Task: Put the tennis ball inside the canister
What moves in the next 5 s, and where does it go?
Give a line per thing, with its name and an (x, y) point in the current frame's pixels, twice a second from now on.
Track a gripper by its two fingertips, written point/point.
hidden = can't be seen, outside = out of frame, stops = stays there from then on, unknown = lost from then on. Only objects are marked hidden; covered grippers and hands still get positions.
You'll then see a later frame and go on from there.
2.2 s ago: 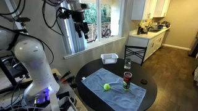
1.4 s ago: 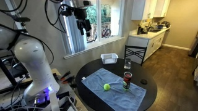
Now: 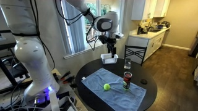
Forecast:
gripper: (113, 58)/(109, 54) (109, 62)/(106, 58) (109, 61)/(106, 57) (109, 62)/(106, 58) (110, 70)/(108, 66) (108, 75)/(107, 71) (109, 80)/(108, 77) (111, 81)/(109, 79) (111, 81)/(109, 79) (112, 81)/(110, 78) (108, 82)/(105, 80)

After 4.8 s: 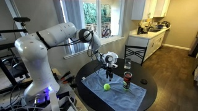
yellow-green tennis ball: (107, 87) (107, 87) (107, 87) (107, 87) (107, 87) (106, 87) (106, 87) (106, 86) (106, 85) (108, 81) (111, 77)
gripper: (110, 81)/(107, 79) (108, 82)/(104, 80) (106, 80)/(102, 78) (105, 84)/(101, 82) (108, 87)/(104, 85) (107, 88)/(103, 86) (108, 88)/(103, 86) (108, 86)/(104, 85) (108, 86)/(105, 85) (110, 81)/(107, 79) (113, 77)/(110, 76)

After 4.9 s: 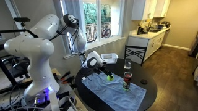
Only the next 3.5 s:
yellow-green tennis ball: (110, 78) (116, 72) (120, 71) (124, 70) (127, 70) (127, 71) (127, 74) (127, 77)
gripper: (112, 78)/(109, 77) (117, 72)/(115, 71) (122, 68)/(119, 67) (126, 69)/(123, 67) (129, 71)/(126, 69) (129, 71)/(126, 68) stops

